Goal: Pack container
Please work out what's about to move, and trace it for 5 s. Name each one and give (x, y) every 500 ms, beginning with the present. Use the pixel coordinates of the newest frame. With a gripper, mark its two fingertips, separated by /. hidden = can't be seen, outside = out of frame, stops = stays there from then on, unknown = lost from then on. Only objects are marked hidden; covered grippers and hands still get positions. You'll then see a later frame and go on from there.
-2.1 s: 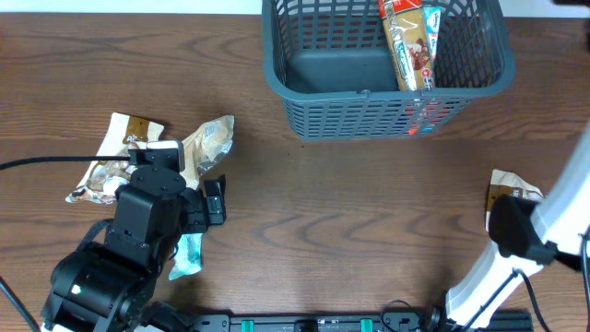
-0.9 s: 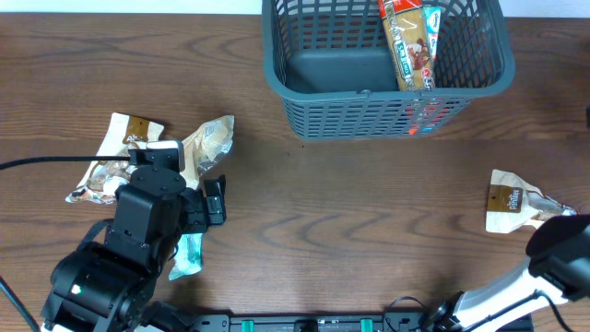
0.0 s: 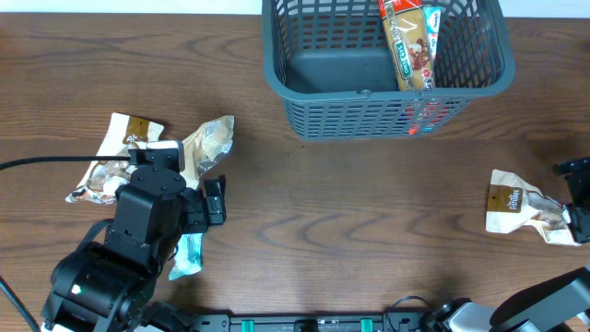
cream and brown snack pouch: (529, 207) (529, 207) (529, 207) (529, 207) (529, 208) (529, 213) (529, 201) (523, 185) (513, 164) stops
robot's right gripper: (556, 172)/(569, 220) (542, 182)/(549, 228) (542, 181)/(547, 226) (532, 191)/(530, 234) (532, 200)/(528, 243) (532, 211)/(530, 235) (534, 213)/(534, 213) (558, 169)/(558, 169) outside outside (539, 124)/(535, 167)

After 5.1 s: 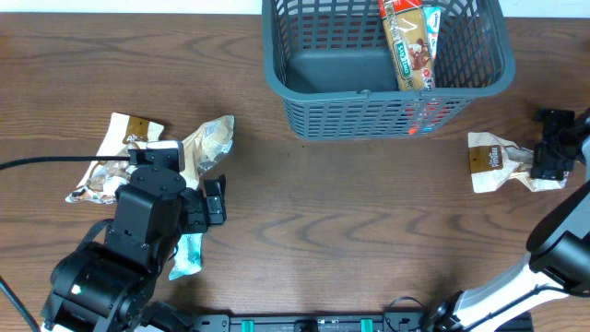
cream and brown snack pouch: (513, 164) (513, 164) (514, 166) (517, 163) (549, 109) hidden hidden (394, 35) (394, 53) (403, 57) (406, 58)
robot's right gripper: (533, 126)/(527, 168) (529, 141)/(519, 181) (519, 155)/(511, 192) (518, 169)/(518, 170) (548, 115)/(548, 116) outside outside (402, 13)/(403, 13) (383, 36)/(400, 36) (375, 34)/(419, 33) outside

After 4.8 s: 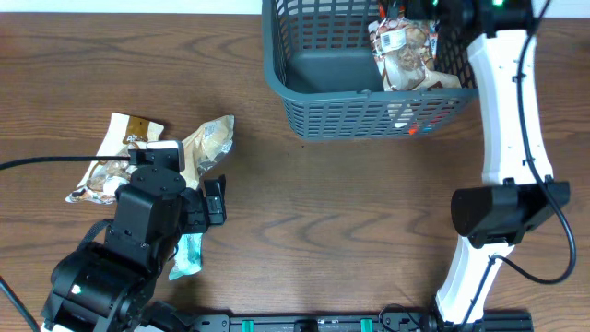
robot's left gripper: (158, 184)/(215, 181) (158, 184)/(215, 181) (159, 182)/(216, 180) (163, 177)/(219, 170) (139, 148)/(169, 107) (177, 151)/(192, 106) (188, 165)/(176, 119) (205, 155)/(186, 117) (194, 161)/(173, 124) (193, 156)/(171, 119) (202, 167)/(184, 133)

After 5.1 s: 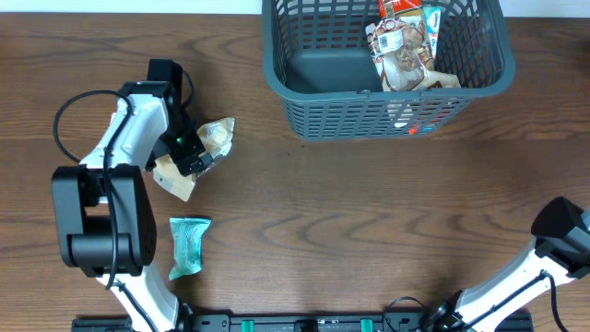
cream and brown snack pouch: (195, 158) (195, 159) (195, 162) (197, 163) (214, 148) (210, 85) (249, 29) (307, 19) (320, 42) (329, 66) (337, 73)
robot's left gripper: (202, 169)/(185, 136) (204, 176)/(187, 143) (203, 179)/(187, 148) (197, 162)/(197, 161) (208, 152)/(208, 151) (212, 68)/(212, 67) outside outside (325, 21)/(331, 17) (318, 26)/(338, 14) (293, 10)/outside

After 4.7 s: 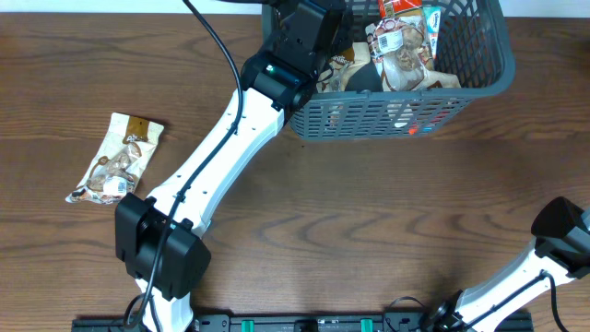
robot's left gripper: (317, 26)/(340, 13) (217, 9)/outside (42, 152)/(60, 94) (22, 177)/(23, 119) (56, 150)/(90, 120) (61, 136)/(114, 125) (78, 150)/(128, 144) (109, 177)/(151, 168) (97, 176)/(141, 170) stops

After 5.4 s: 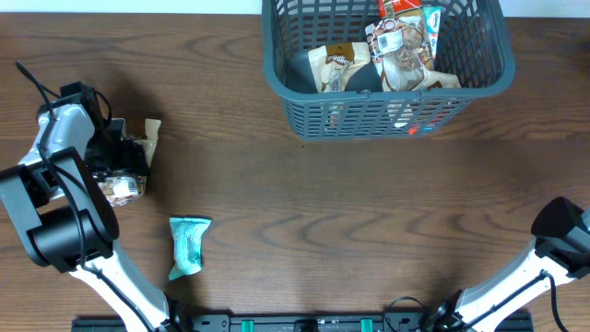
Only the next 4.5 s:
cream and brown snack pouch: (120, 162) (119, 165) (136, 138) (168, 72) (251, 47) (329, 36) (336, 42) (341, 49) (329, 63) (319, 71)
robot's left gripper: (106, 179)/(141, 174) (122, 176)/(124, 176) (157, 166)/(159, 166) (167, 62)/(170, 63) (283, 31)/(286, 32) outside (346, 18)/(348, 19) (341, 40)/(343, 41) (333, 46)/(348, 50) (331, 38)/(351, 44)

